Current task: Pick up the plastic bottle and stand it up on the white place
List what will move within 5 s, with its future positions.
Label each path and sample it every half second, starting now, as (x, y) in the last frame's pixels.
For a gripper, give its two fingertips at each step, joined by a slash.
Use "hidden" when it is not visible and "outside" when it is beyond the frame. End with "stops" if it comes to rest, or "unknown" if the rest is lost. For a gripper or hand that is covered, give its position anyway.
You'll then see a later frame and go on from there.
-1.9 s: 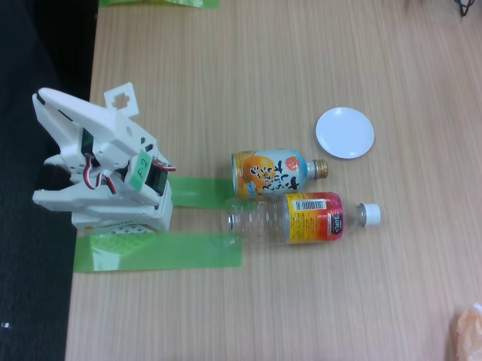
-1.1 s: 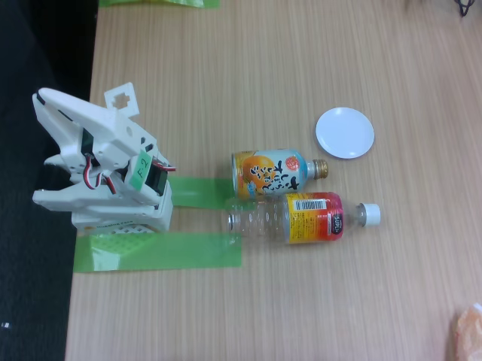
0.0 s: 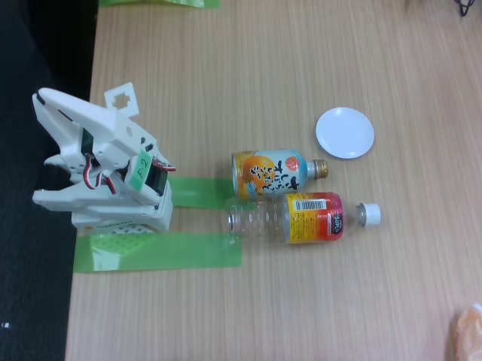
gripper: (36, 92)/(36, 92) (55, 89)/(55, 89) (56, 89)/(56, 89) (56, 89)/(56, 89) (57, 89)/(57, 89) (52, 82)/(52, 82) (47, 21)/(47, 21) (156, 58)/(156, 58) (229, 92)/(226, 89) (365, 152)/(373, 122) (437, 177)/(446, 147)

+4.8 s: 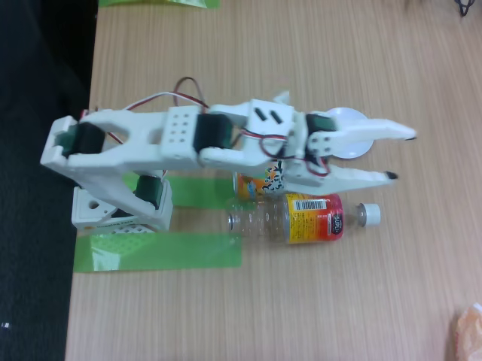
gripper: (402, 173)/(412, 143) (434, 174)/(441, 145) (409, 176)/(412, 152) (399, 210)/(397, 189) (378, 235)/(376, 201) (377, 241)/(375, 207) (382, 236)/(378, 202) (381, 230)/(377, 197) (376, 233)/(373, 207) (375, 233)/(372, 209) (375, 234)/(372, 212)

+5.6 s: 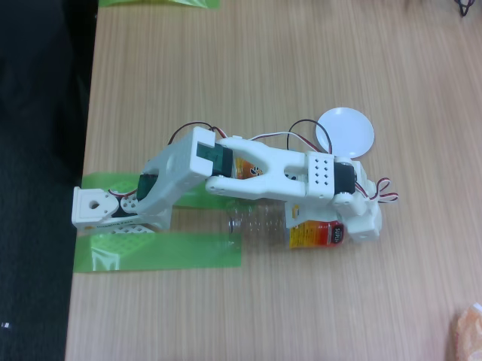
clear plastic bottle with red-yellow label: (300, 223) (317, 221) (329, 215) (330, 194) (307, 144) (300, 98) (318, 58) (332, 56) (357, 62) (378, 65) (386, 73)
gripper: (376, 234)/(374, 217) (379, 232)/(378, 219) (418, 220)/(416, 206) (425, 186)/(422, 170) (375, 120)/(370, 103) (367, 17)/(358, 2) outside (382, 0)/outside outside (435, 19)/(426, 5) (443, 20)/(434, 6)

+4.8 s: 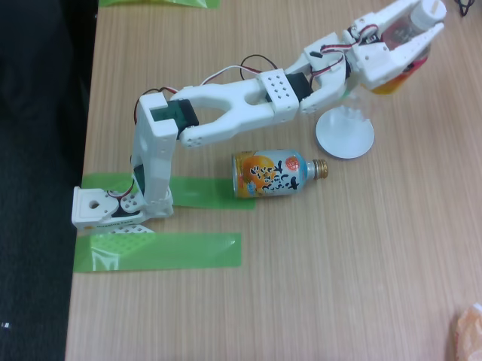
clear plastic bottle with red-yellow label: (387, 65) (385, 78) (386, 73) (381, 64) (364, 69) (356, 83) (355, 79) (354, 84) (362, 83) (370, 82) (369, 86)
gripper: (443, 20)/(434, 5) (443, 48)/(435, 33) (444, 39)/(435, 24) (429, 6)/outside (412, 21)/(402, 5) (403, 39)/(394, 24) (397, 37)/(388, 22) (398, 38)/(388, 23) (410, 40)/(401, 26) (414, 34)/(405, 21) (412, 38)/(403, 25)

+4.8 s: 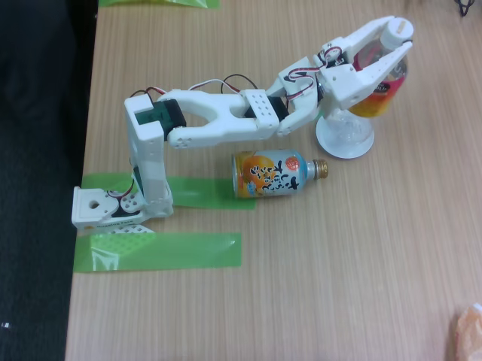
clear plastic bottle with red-yellow label: (369, 86) (369, 86) (364, 92) (365, 91) (371, 80) (379, 92) (381, 97) (379, 96) (376, 94) stops
gripper: (412, 38)/(403, 25) (412, 38)/(403, 25) (412, 46)/(403, 34) (412, 48)/(403, 35) (419, 36)/(410, 22) (432, 54)/(423, 40) (431, 53)/(423, 39) (428, 59)/(420, 45) (422, 52)/(414, 38) (421, 50)/(412, 36) (422, 55)/(413, 41)

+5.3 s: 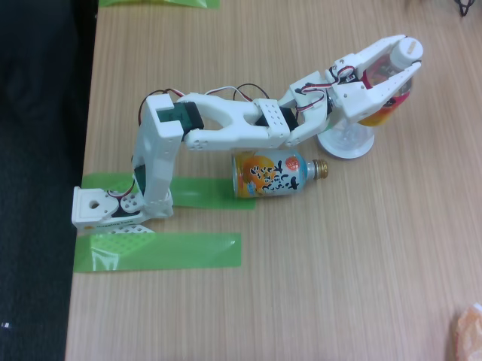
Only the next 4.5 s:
clear plastic bottle with red-yellow label: (374, 97) (374, 97) (365, 94) stops
gripper: (421, 58)/(413, 45) (421, 58)/(413, 44) (421, 58)/(407, 34) (421, 77)/(404, 45) (426, 66)/(406, 27) (417, 23)/outside outside (291, 33)/outside (213, 57)/(153, 21) (194, 75)/(133, 53)

